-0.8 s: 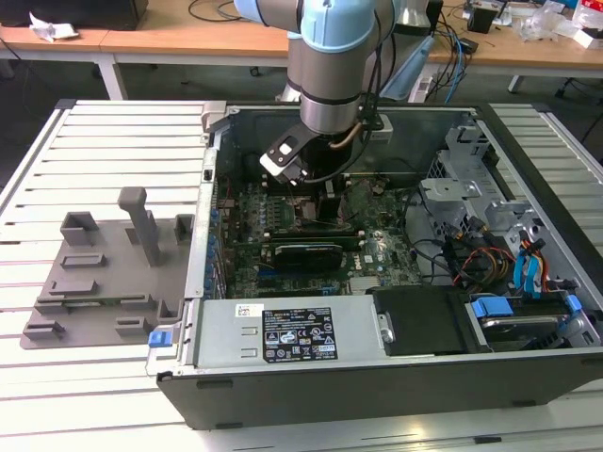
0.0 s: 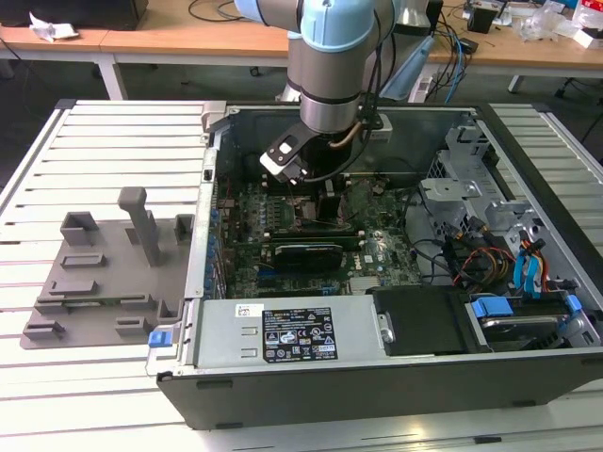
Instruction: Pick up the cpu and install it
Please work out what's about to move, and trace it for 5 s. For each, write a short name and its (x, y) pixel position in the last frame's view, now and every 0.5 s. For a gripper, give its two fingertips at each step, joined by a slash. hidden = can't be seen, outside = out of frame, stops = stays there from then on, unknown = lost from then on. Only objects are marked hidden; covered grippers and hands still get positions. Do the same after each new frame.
gripper: (322, 228)/(317, 205) (322, 227)/(317, 205) (322, 226)/(317, 203) (322, 225)/(317, 203) (322, 226)/(317, 203) (322, 215)/(319, 201) (321, 203)/(321, 203) (322, 200)/(322, 199) (322, 198)/(322, 197) (322, 193)/(322, 192) (323, 186)/(323, 186)

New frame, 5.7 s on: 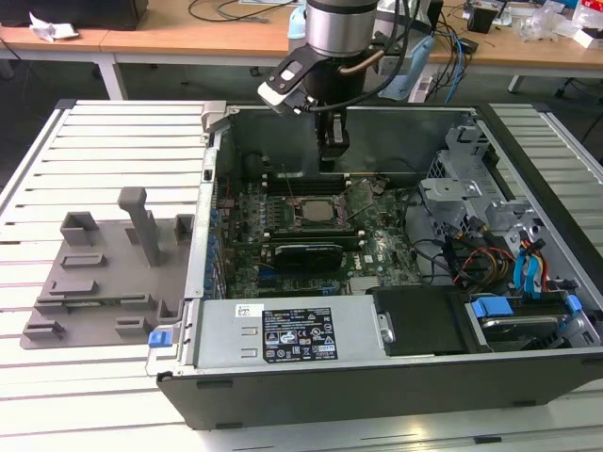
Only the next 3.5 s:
gripper: (324, 176)/(324, 176) (325, 171)/(325, 171) (326, 164)/(326, 163) (326, 160)/(326, 160) (323, 160)/(323, 160) (323, 160)/(323, 160) (324, 160)/(324, 160) (332, 160)/(332, 159)

